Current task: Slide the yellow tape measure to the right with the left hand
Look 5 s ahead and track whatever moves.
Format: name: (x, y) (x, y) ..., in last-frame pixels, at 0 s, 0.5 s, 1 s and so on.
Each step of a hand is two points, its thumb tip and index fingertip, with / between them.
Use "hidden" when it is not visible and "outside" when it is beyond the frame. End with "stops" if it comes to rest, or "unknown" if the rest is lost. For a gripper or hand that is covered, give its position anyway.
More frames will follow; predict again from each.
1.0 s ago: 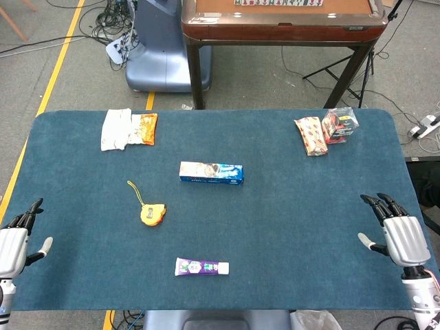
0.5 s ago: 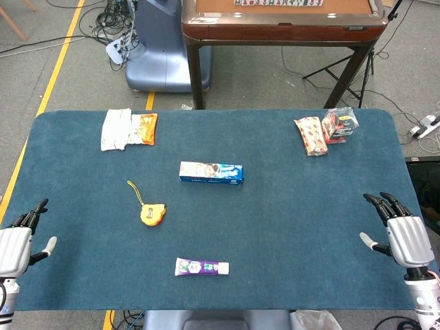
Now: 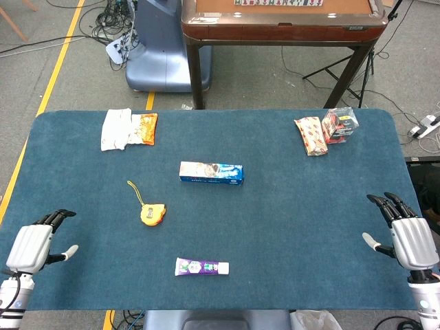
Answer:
yellow tape measure: (152, 213) (152, 213) (152, 213) (152, 213) (152, 213) (152, 213) (153, 213) (160, 215) (168, 216) (174, 216) (181, 217)
left robot hand: (77, 246)/(76, 214) (104, 250)/(106, 216) (107, 240)/(112, 214) (112, 234)/(119, 214) (120, 234)/(128, 214) (127, 234)/(136, 211) (134, 234)/(144, 212) (143, 237)/(153, 215) (150, 239)/(162, 217) (156, 240)/(169, 218) (162, 240)/(176, 219)
right robot hand: (364, 234)/(367, 196) (371, 234)/(377, 196) (377, 233)/(385, 195) (378, 233)/(387, 195) (380, 233)/(390, 195) (385, 233)/(396, 195) (389, 236)/(402, 197) (393, 238)/(406, 199) (392, 239)/(405, 200) (393, 240)/(408, 201) (396, 241)/(412, 202)

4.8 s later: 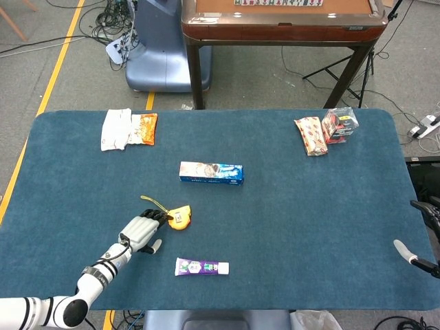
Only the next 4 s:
yellow tape measure: (178, 217) (184, 217) (192, 218) (199, 219) (205, 219) stops
left robot hand: (160, 240)/(173, 218) (166, 241)/(180, 220) (173, 241)/(187, 219) (180, 242)/(195, 220) (184, 243)/(200, 222) (169, 234)/(183, 211) (133, 223)/(144, 197) (99, 222)/(106, 195) (79, 223)/(84, 196)
right robot hand: (395, 241)/(410, 201) (397, 243)/(415, 204) (400, 245)/(418, 206) (403, 247)/(421, 208) (404, 248)/(422, 209) (400, 248)/(417, 209) (392, 245)/(405, 206) (387, 244)/(396, 204) (384, 243)/(391, 203)

